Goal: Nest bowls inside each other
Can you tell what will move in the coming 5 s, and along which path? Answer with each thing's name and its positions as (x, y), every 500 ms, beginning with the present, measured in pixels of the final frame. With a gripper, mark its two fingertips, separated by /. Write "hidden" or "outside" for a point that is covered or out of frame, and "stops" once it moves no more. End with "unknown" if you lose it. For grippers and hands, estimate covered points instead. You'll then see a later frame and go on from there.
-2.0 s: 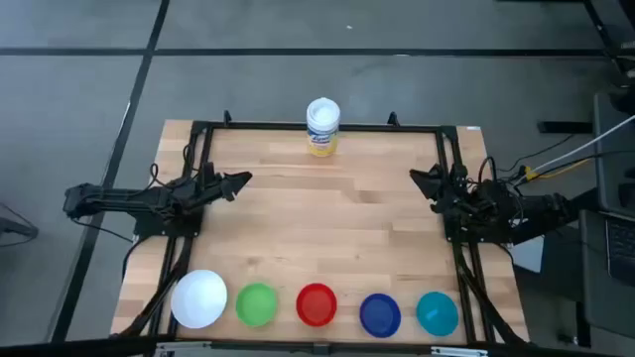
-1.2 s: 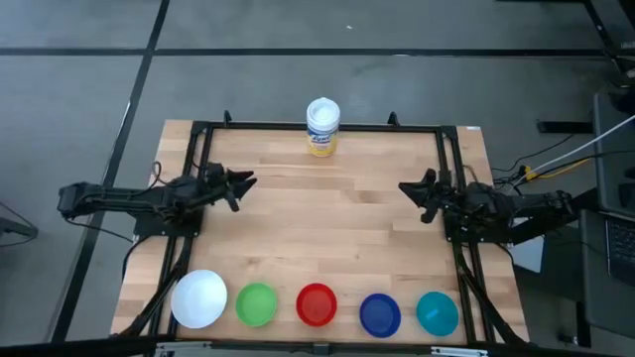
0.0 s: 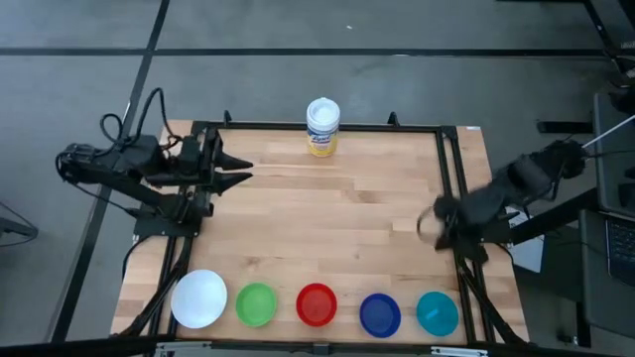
teal bowl: (437, 313) (437, 313) (437, 313) (437, 313) (428, 308) (391, 266) (350, 204) (337, 176) (329, 171) (324, 165) (287, 182)
dark blue bowl: (380, 315) (380, 315) (380, 315) (380, 315) (379, 315) (368, 317) (355, 320) stops
robot's left gripper: (254, 167)/(254, 175) (262, 182)/(264, 189) (285, 209)/(287, 216) (274, 227)/(275, 235) (270, 229)/(271, 237) (267, 211)/(268, 212) (294, 206)/(294, 206) (315, 179)/(317, 182) (312, 168)/(318, 175) (306, 160)/(307, 160) (269, 157)/(269, 157)
robot's right gripper: (436, 253)/(436, 251) (446, 304)/(445, 300) (429, 304)/(428, 292) (433, 303)/(433, 292) (430, 297)/(431, 288) (386, 260)/(386, 260) (356, 171)/(356, 171) (348, 151)/(348, 151) (340, 153)/(340, 153) (335, 155)/(336, 154) (341, 169)/(345, 157)

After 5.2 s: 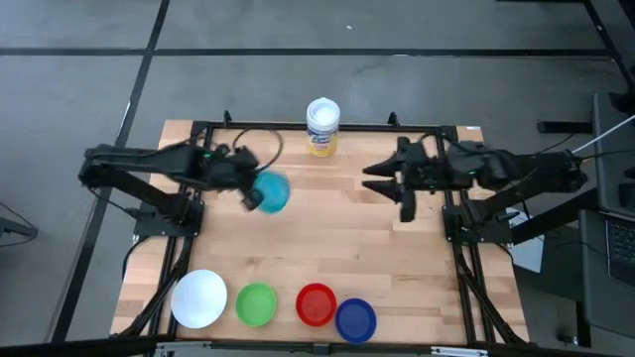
teal bowl: (269, 191) (211, 259) (197, 292) stops
green bowl: (256, 304) (256, 304) (256, 304) (256, 304) (256, 304) (256, 304) (256, 304) (238, 300) (220, 295) (201, 291) (200, 295)
robot's left gripper: (255, 178)/(255, 178) (201, 241)/(201, 241) (198, 281)/(198, 281) (190, 279)/(190, 280) (215, 275)/(216, 284) (246, 282)/(246, 288) (251, 279)/(250, 284) (252, 282)/(252, 287) (252, 275)/(252, 275) (202, 267)/(202, 267) (196, 275)/(196, 275)
robot's right gripper: (362, 187)/(362, 175) (380, 221)/(378, 212) (391, 225)/(389, 213) (390, 232)/(388, 222) (391, 234)/(391, 223) (389, 238)/(389, 230) (391, 241)/(391, 233) (391, 242)/(391, 234) (392, 245)/(392, 237) stops

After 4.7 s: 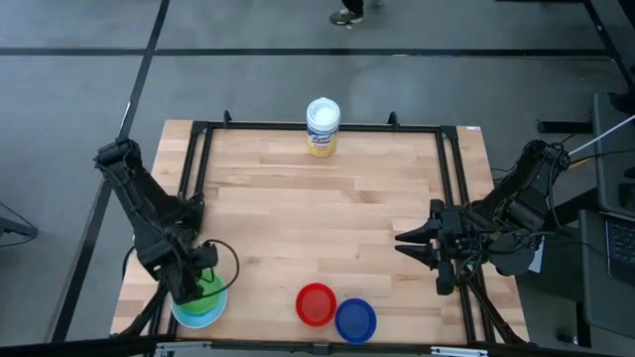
red bowl: (316, 304) (316, 304) (316, 304) (316, 304) (316, 304) (314, 303) (310, 301) (306, 298) (256, 290) (210, 292) (203, 301)
robot's left gripper: (199, 270)/(199, 270) (200, 280)/(200, 283) (237, 274)/(238, 284) (288, 272)/(288, 279) (311, 284)/(311, 289) (314, 279)/(314, 283) (313, 282)/(312, 286) (308, 281)/(308, 282) (256, 269)/(256, 269) (204, 272)/(204, 272) (203, 281)/(203, 283)

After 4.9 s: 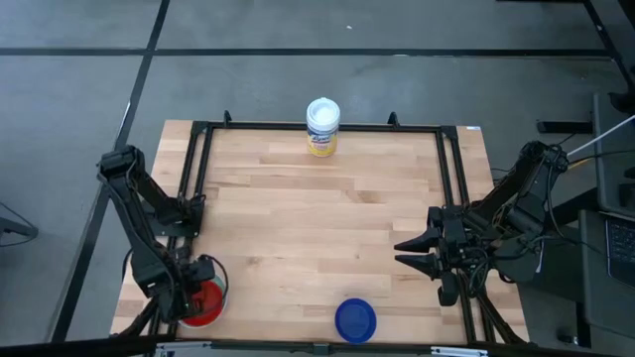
white bowl: (199, 299) (212, 295) (225, 290) stops
teal bowl: (199, 301) (214, 294) (228, 287) stops
green bowl: (199, 303) (214, 295) (229, 286) stops
red bowl: (200, 302) (215, 294) (229, 285) stops
dark blue bowl: (355, 320) (355, 320) (355, 320) (355, 320) (355, 320) (350, 312) (344, 302) (312, 230) (306, 194) (305, 189) (303, 189)
robot's left gripper: (201, 283)/(201, 284) (208, 276)/(211, 282) (243, 252)/(245, 256) (272, 262)/(273, 268) (287, 253)/(287, 258) (277, 264)/(277, 266) (267, 263)/(268, 266) (259, 238)/(259, 238) (278, 196)/(279, 197) (287, 185)/(290, 189) (289, 182)/(292, 186)
robot's right gripper: (395, 257)/(394, 248) (395, 258)/(394, 249) (390, 267)/(390, 258) (394, 309)/(395, 301) (370, 299)/(373, 293) (365, 312)/(369, 303) (359, 297)/(360, 296) (317, 211)/(317, 211) (319, 174)/(319, 174) (312, 169)/(313, 168) (312, 170)/(312, 170)

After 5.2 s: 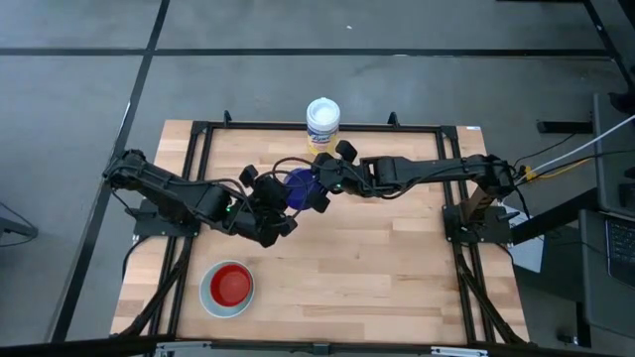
dark blue bowl: (303, 189) (303, 189) (303, 190) (303, 190) (299, 189) (295, 187) (268, 186) (233, 251) (225, 284) (229, 283) (233, 281)
robot's left gripper: (290, 185)/(293, 189) (289, 184)/(292, 188) (285, 180)/(288, 184) (288, 184)/(291, 188) (286, 182)/(289, 186) (282, 175)/(282, 176) (253, 171)/(253, 171) (229, 229)/(229, 229) (221, 263)/(221, 263) (223, 266)/(223, 266) (227, 264)/(229, 268)
robot's right gripper: (311, 171)/(311, 171) (312, 171)/(312, 171) (312, 172)/(312, 172) (312, 171)/(312, 171) (311, 173)/(311, 173) (307, 175)/(307, 175) (304, 186)/(308, 177) (327, 239)/(328, 230) (348, 283)/(349, 275) (365, 284)/(368, 274) (371, 276)/(373, 266)

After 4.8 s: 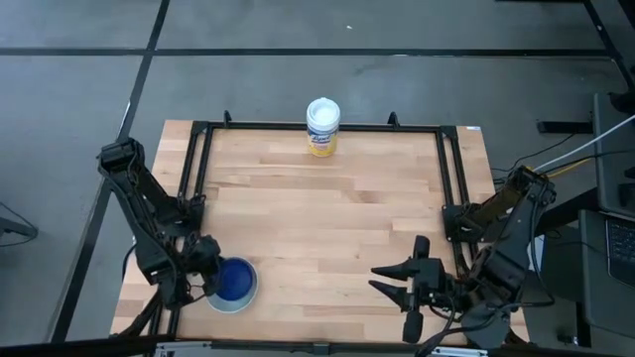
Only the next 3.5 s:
robot's left gripper: (225, 260)/(227, 263) (227, 255)/(226, 259) (231, 207)/(232, 211) (229, 186)/(231, 189) (233, 194)/(234, 197) (234, 171)/(236, 173) (242, 184)/(242, 184) (247, 177)/(247, 177)
robot's right gripper: (369, 280)/(371, 269) (381, 260)/(383, 252) (416, 220)/(418, 214) (417, 209)/(418, 203) (417, 212)/(418, 205) (415, 213)/(417, 206) (413, 212)/(414, 207) (409, 212)/(411, 207)

